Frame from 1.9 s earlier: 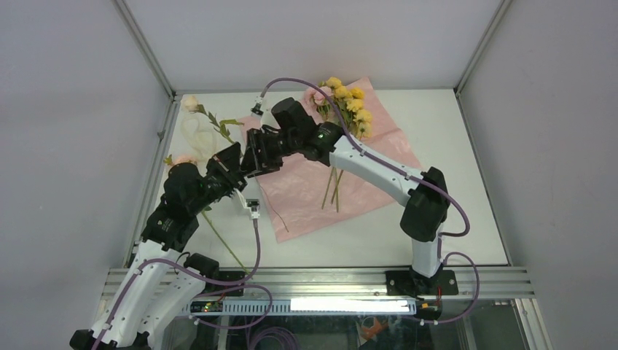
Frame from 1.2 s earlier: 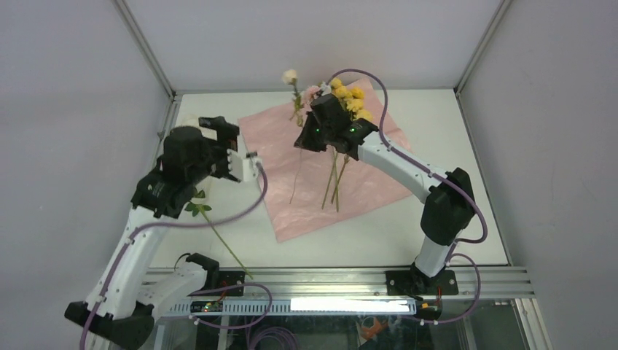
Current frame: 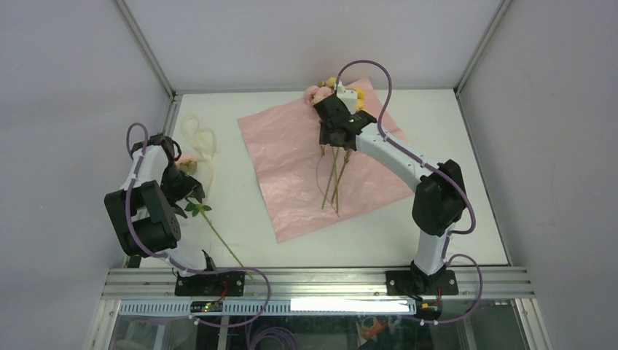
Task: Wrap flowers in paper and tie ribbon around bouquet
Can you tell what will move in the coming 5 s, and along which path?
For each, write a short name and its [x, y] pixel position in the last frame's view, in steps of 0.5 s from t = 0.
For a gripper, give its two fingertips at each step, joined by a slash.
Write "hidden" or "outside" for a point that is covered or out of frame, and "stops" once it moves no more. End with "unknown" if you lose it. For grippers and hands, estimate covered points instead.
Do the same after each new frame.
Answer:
peach rose stem with leaves: [204, 206] [203, 206] [203, 205] [197, 203] [147, 173] [117, 152] [148, 159] [170, 170] [167, 182] [141, 192] [167, 210]
cream ribbon: [200, 153] [199, 156] [199, 157] [197, 155] [187, 149] [181, 143] [197, 155] [211, 169] [212, 169] [206, 152] [218, 139]
robot's left gripper: [185, 216]/[199, 203] [159, 192]/[172, 174] [166, 192]/[180, 176] [182, 180]/[183, 179] [143, 120]/[144, 120] [134, 118]/[135, 119] [147, 117]/[148, 118] [167, 146]/[169, 147] [166, 160]/[167, 161] [132, 146]/[134, 147] [193, 180]/[193, 180]
robot's right gripper: [331, 138]/[349, 140] [334, 143]/[352, 144] [335, 144]/[353, 145] [337, 144]/[355, 144] [327, 140]/[345, 139] [289, 135]/[306, 132] [260, 138]/[275, 132] [208, 152]/[219, 138] [219, 125]/[219, 125] [230, 109]/[230, 109] [226, 69]/[226, 69]

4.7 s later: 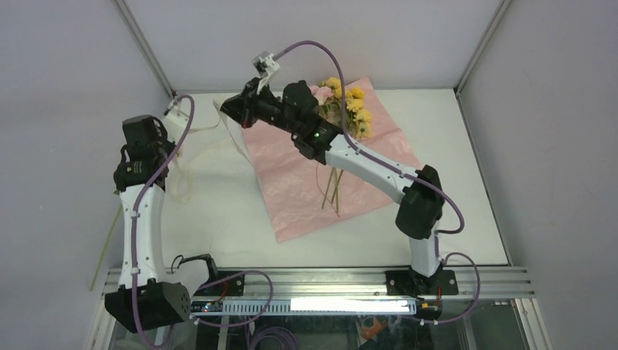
peach rose stem with leaves: [133, 195] [183, 217] [172, 194] [149, 165] [143, 129] [178, 121] [213, 112] [274, 104] [339, 121] [343, 131] [341, 132]
cream ribbon: [205, 147] [224, 135] [228, 131] [222, 151] [203, 175] [207, 180] [210, 186] [211, 189] [211, 189] [211, 186] [210, 183]
robot's left gripper: [147, 152]/[148, 152] [202, 188]/[202, 189] [167, 155]/[168, 156] [142, 139]/[143, 140] [116, 93]/[118, 93] [165, 85]/[166, 85] [192, 93]/[192, 93] [180, 122]/[209, 112] [190, 181]/[220, 173] [243, 209]/[245, 230] [275, 213]/[260, 233]
robot's right gripper: [219, 104]/[219, 104] [233, 65]/[233, 65] [253, 63]/[253, 63] [217, 96]/[217, 96] [185, 150]/[208, 145] [231, 163]/[250, 143] [212, 146]/[227, 127] [274, 121]/[275, 121] [333, 131]/[341, 133] [333, 143]/[355, 147] [330, 170]/[346, 175]

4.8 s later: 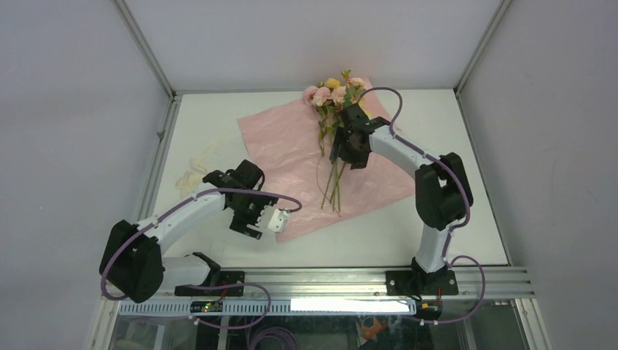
cream rose stem: [323, 141] [323, 141] [322, 142] [320, 142] [319, 143] [317, 142] [315, 142] [314, 145] [314, 148] [316, 150] [316, 163]
peach rose stem with leaves: [342, 132] [341, 132] [339, 132] [338, 132] [337, 131] [337, 131] [336, 131] [337, 131] [337, 131] [337, 132] [340, 145]
pink flower stem: [327, 138] [326, 138] [325, 138] [323, 138] [322, 138] [321, 138] [320, 137] [321, 137] [321, 138] [322, 140] [323, 154]
yellow flower stems: [346, 131] [346, 131] [345, 131] [344, 131] [343, 131] [342, 130] [341, 129] [342, 130] [344, 130] [344, 131] [346, 143]
pink and purple wrapping paper: [330, 160] [330, 160] [330, 160] [331, 160] [331, 161] [331, 160] [331, 158] [333, 157] [335, 157] [336, 158] [339, 174]
robot's left gripper: [260, 208]/[250, 230] [286, 219]/[269, 237] [300, 224]/[289, 236] [316, 231]/[307, 245] [281, 191]/[281, 209] [265, 204]/[269, 219] [263, 206]/[268, 221] [273, 211]/[269, 239] [296, 202]/[294, 220] [306, 216]/[306, 217] [328, 235]/[328, 236]
robot's right gripper: [334, 162]/[351, 167] [326, 169]/[341, 175] [315, 172]/[327, 176] [318, 173]/[334, 177] [329, 207]/[344, 198] [336, 229]/[334, 208] [329, 219]/[329, 219] [335, 215]/[335, 215] [341, 217]/[341, 217] [345, 219]/[348, 211] [357, 172]/[360, 173]

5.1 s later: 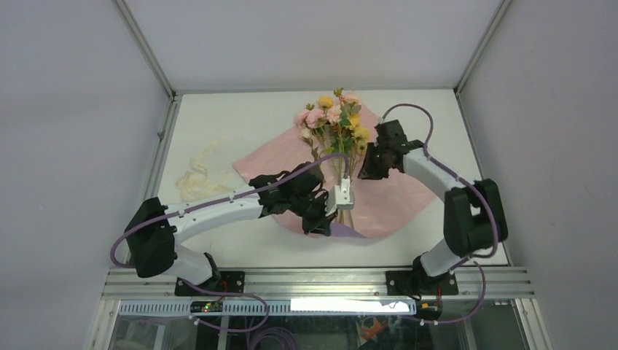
robot's left gripper: [331, 233]/[331, 234] [331, 211]/[331, 212] [323, 202]/[323, 202] [323, 204]/[323, 204] [323, 206]/[324, 206] [313, 191]/[324, 215] [305, 198]/[307, 203] [305, 210]/[306, 211] [297, 216]/[299, 218] stops
robot's right gripper: [359, 176]/[361, 177] [340, 182]/[341, 182] [345, 189]/[359, 193] [341, 216]/[351, 215] [337, 218]/[347, 216] [341, 213]/[341, 213] [343, 206]/[343, 206] [344, 205]/[344, 205] [354, 189]/[364, 191] [358, 188]/[358, 188] [336, 191]/[336, 191]

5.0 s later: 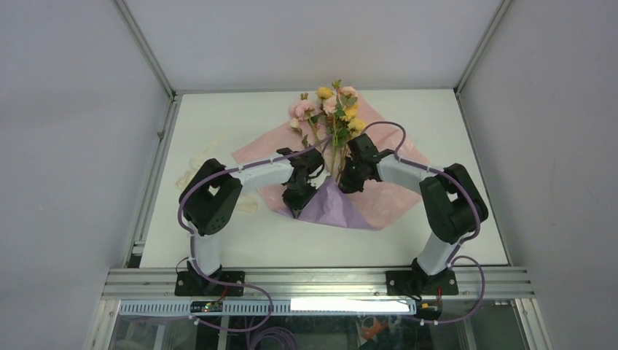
pink flower stem: [317, 146] [317, 146] [317, 146] [320, 143] [322, 142] [323, 143] [325, 143] [325, 143] [326, 143] [334, 139] [335, 138]
robot's left gripper: [296, 215]/[298, 217] [295, 214]/[297, 215] [294, 214]/[296, 215] [305, 199]/[309, 202] [308, 209]/[310, 210] stops
robot's right gripper: [337, 191]/[337, 191] [354, 178]/[355, 179] [332, 206]/[332, 206] [331, 204]/[331, 204] [335, 207]/[335, 207] [376, 220]/[378, 221] [353, 187]/[362, 192] [334, 161]/[340, 161] [338, 165]/[342, 165] stops

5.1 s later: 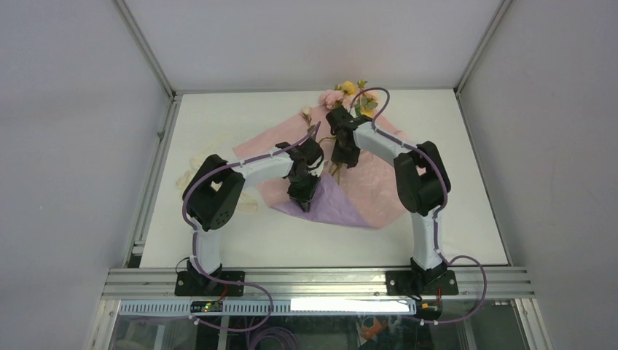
pink and purple wrapping paper: [339, 166] [339, 166] [339, 166] [340, 165] [341, 163] [338, 159] [322, 153] [313, 150] stops
robot's left gripper: [305, 209]/[307, 210] [305, 209]/[308, 210] [305, 209]/[308, 210] [304, 208]/[309, 210] [318, 194]/[332, 200] [318, 192]/[329, 197] [317, 190]/[329, 196] [309, 170]/[322, 173] [270, 132]/[287, 126] [299, 167]/[316, 160] [303, 162]/[303, 162]
robot's right gripper: [340, 163]/[349, 165] [346, 202]/[358, 209] [348, 217]/[356, 232] [356, 223]/[356, 223] [360, 211]/[360, 211] [357, 201]/[357, 201] [330, 199]/[330, 199] [323, 212]/[323, 212] stops

